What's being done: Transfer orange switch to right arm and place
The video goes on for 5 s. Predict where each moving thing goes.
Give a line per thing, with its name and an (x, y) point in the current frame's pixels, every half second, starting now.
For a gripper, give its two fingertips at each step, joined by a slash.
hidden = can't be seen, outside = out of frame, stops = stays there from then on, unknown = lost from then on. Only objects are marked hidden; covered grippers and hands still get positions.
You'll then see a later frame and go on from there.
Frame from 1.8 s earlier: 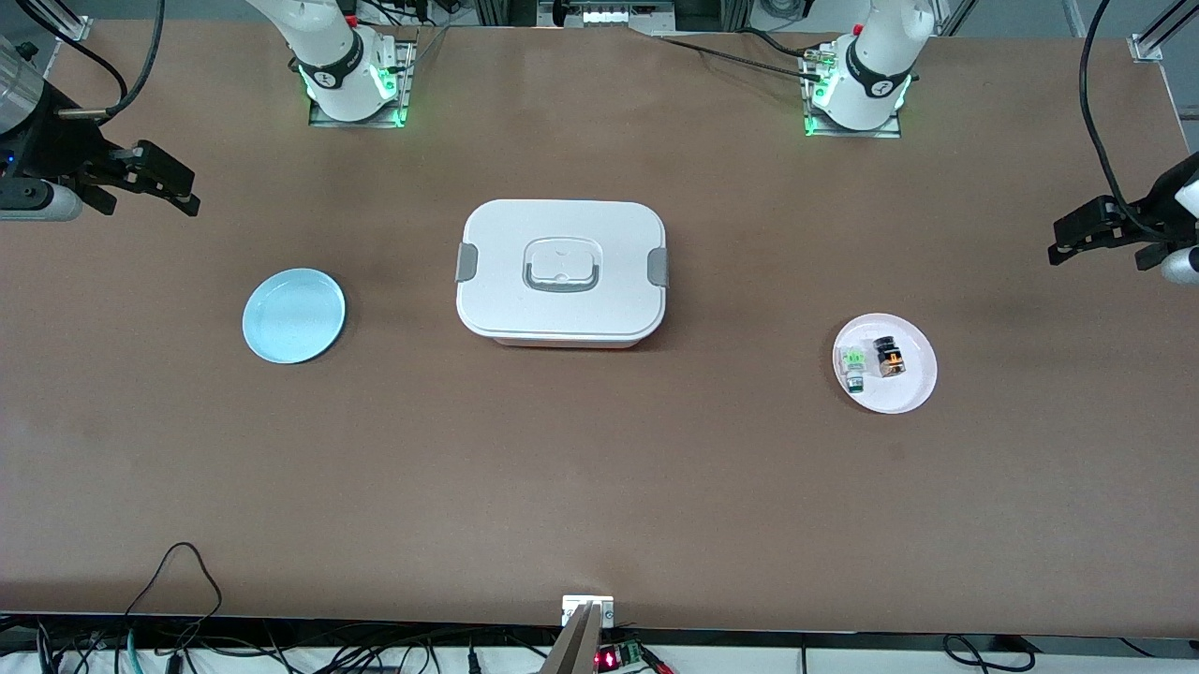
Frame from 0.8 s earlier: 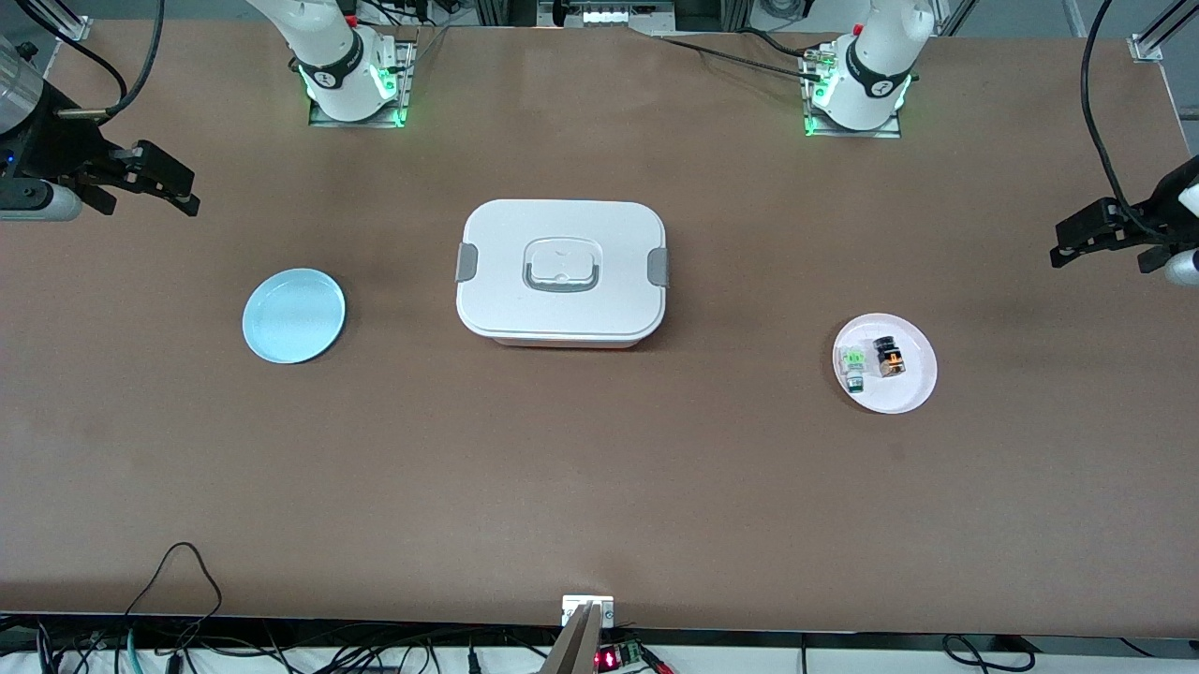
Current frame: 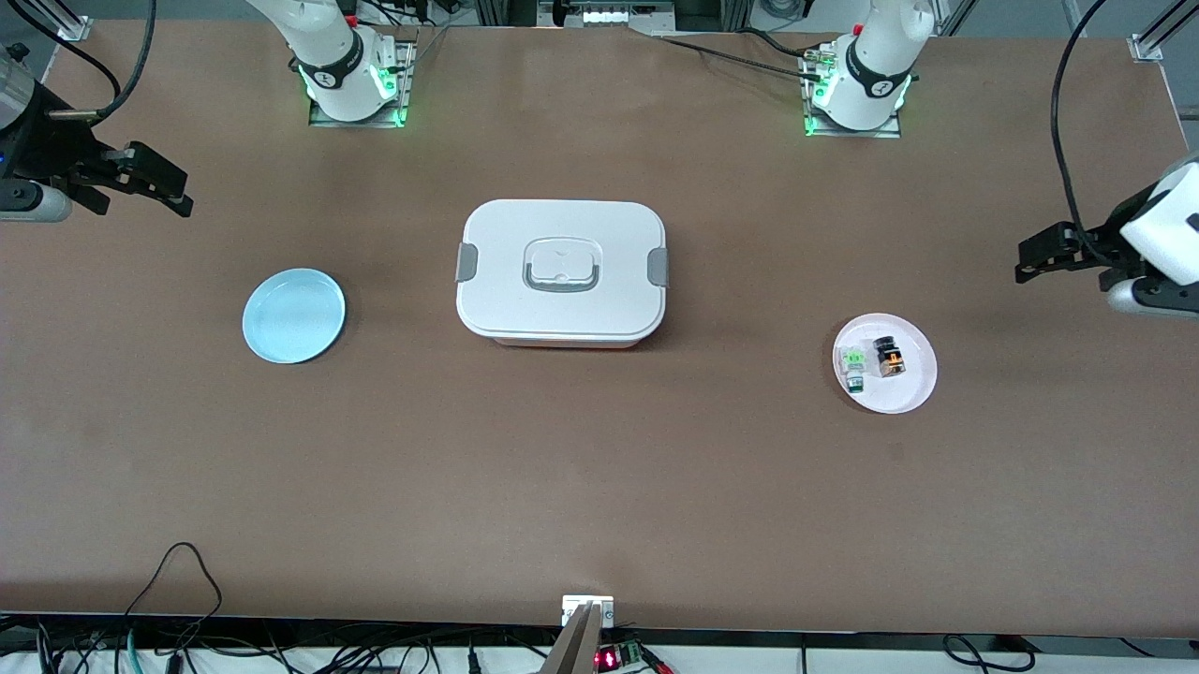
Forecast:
orange and black switch: (890, 356) (890, 356) (890, 356) (890, 356) (890, 356) (890, 357) (889, 359) (888, 361) (881, 369) (808, 338) (716, 285)
robot's left gripper: (1018, 276)/(1095, 284) (984, 292)/(1055, 304) (946, 330)/(1003, 357) (916, 320)/(950, 363) (894, 326)/(923, 369) (884, 335)/(911, 377) (880, 340)/(907, 380) (881, 343)/(904, 379) (877, 350)/(899, 385) (807, 322)/(830, 363) (717, 268)/(737, 318)
robot's right gripper: (104, 204)/(182, 207) (103, 202)/(181, 205) (102, 201)/(180, 204) (99, 200)/(177, 203) (101, 197)/(179, 200) (101, 194)/(178, 198) (104, 193)/(181, 197) (107, 193)/(184, 196) (177, 187)/(239, 184) (279, 166)/(309, 150) (340, 169)/(338, 153)

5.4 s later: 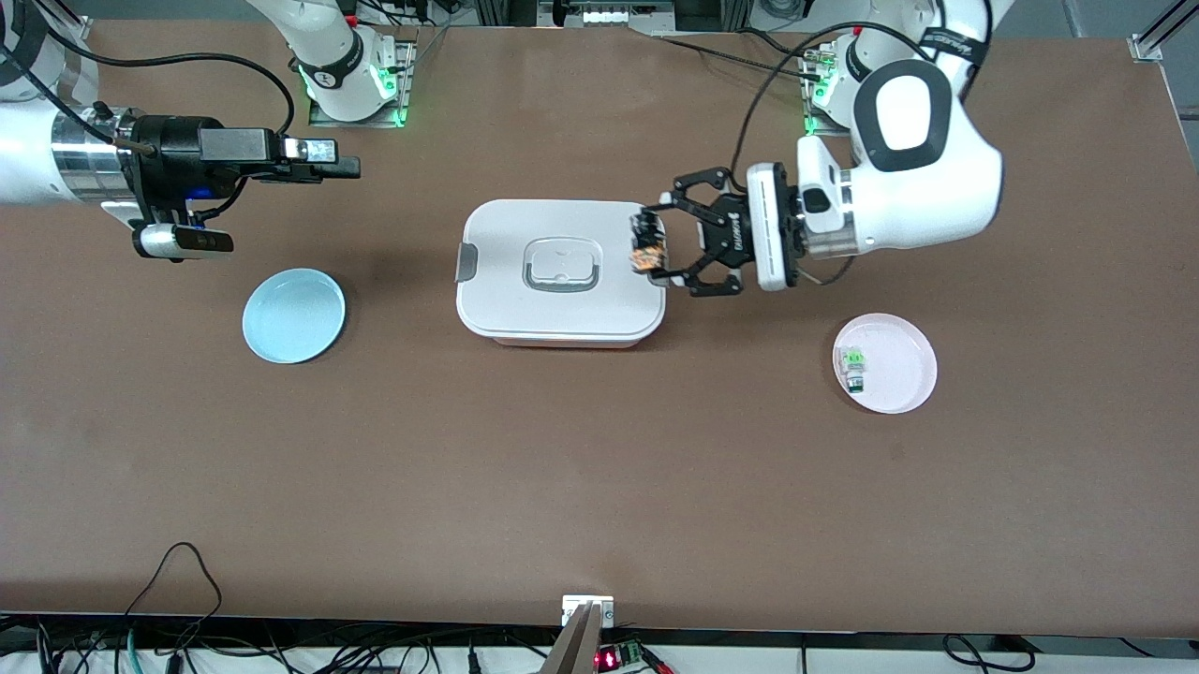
orange and black switch: (646, 243) (571, 183) (513, 132) (500, 122) (500, 122) (500, 122) (499, 121) (470, 140) (399, 187) (335, 236) (299, 274)
robot's left gripper: (644, 216)/(654, 274) (557, 140)/(556, 207) (512, 94)/(506, 166) (501, 84)/(494, 157) (501, 84)/(494, 157) (501, 83)/(494, 157) (508, 78)/(500, 168) (592, 187)/(595, 271) (765, 330)/(782, 397) (877, 370)/(918, 428) (939, 363)/(997, 412)
robot's right gripper: (360, 165)/(342, 151) (418, 163)/(404, 149) (460, 159)/(453, 144) (485, 140)/(480, 124) (503, 136)/(501, 122) (510, 134)/(510, 128) (510, 135)/(509, 128) (487, 144)/(495, 133) (394, 197)/(411, 180) (302, 255)/(316, 235) (269, 297)/(276, 278)

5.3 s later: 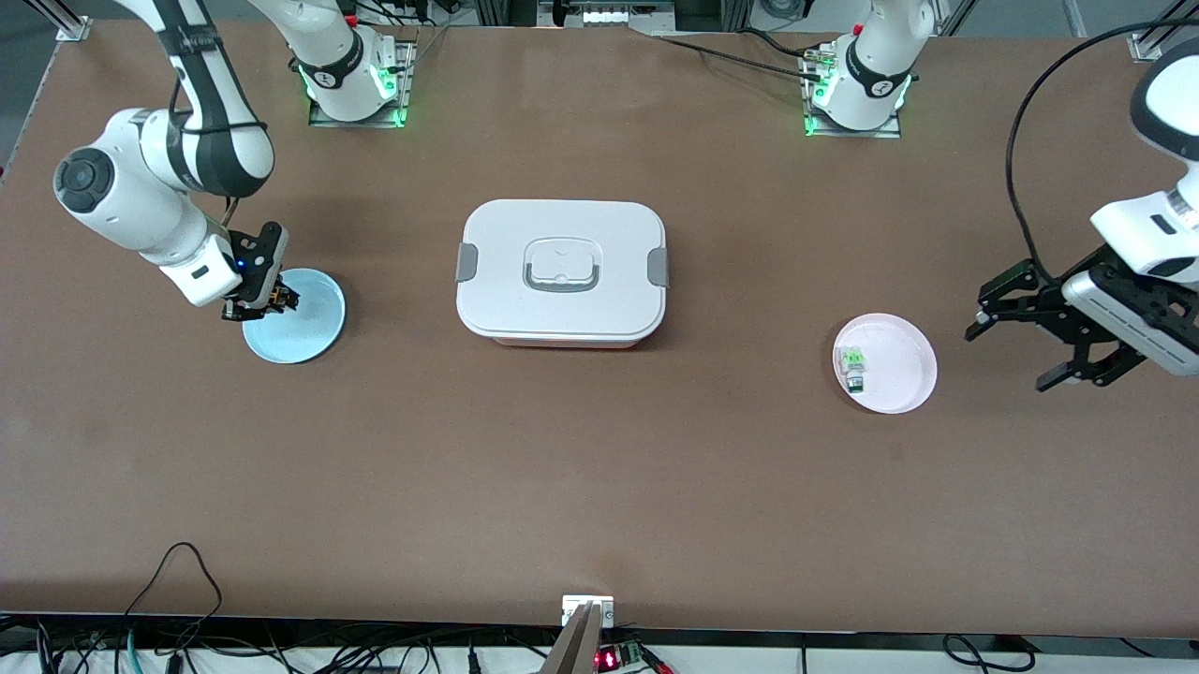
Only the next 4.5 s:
robot's left gripper: (969, 338)/(1035, 385) (1004, 291)/(1080, 318) (1004, 262)/(1082, 262) (1013, 256)/(1090, 253) (1003, 235)/(1079, 229) (1000, 245)/(1075, 239) (1015, 262)/(1091, 255) (1015, 270)/(1092, 264) stops
robot's right gripper: (272, 306)/(277, 288) (284, 318)/(289, 301) (289, 321)/(295, 301) (259, 333)/(282, 287) (219, 308)/(263, 269) (179, 265)/(241, 246) (114, 219)/(188, 211) (71, 197)/(152, 196) (94, 195)/(174, 199) (91, 196)/(171, 201)

